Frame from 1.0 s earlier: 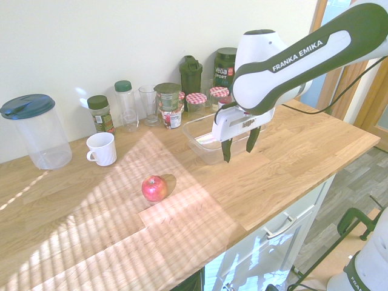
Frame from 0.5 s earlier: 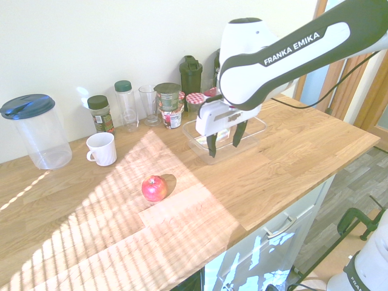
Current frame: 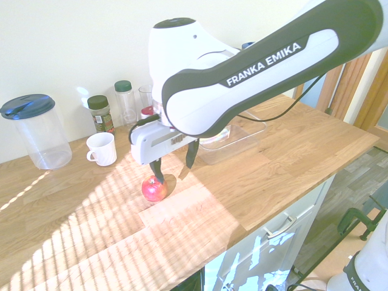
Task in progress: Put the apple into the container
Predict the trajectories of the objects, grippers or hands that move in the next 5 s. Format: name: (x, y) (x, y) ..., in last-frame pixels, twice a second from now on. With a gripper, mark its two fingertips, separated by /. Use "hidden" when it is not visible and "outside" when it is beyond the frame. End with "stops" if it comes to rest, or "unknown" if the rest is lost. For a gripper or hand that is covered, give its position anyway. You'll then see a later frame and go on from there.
red apple: (155, 189) (155, 189) (155, 189) (155, 189) (152, 183) (157, 153) (191, 109) (223, 114) (222, 128) (219, 135) (217, 138)
robot gripper: (162, 183)/(189, 169) (141, 196)/(169, 179) (140, 199)/(167, 182) (142, 200)/(167, 184) (141, 192)/(163, 178) (145, 161)/(168, 149) (180, 115)/(201, 107) (213, 119)/(234, 112) (212, 133)/(232, 127) (209, 140)/(229, 133) (207, 142)/(228, 136)

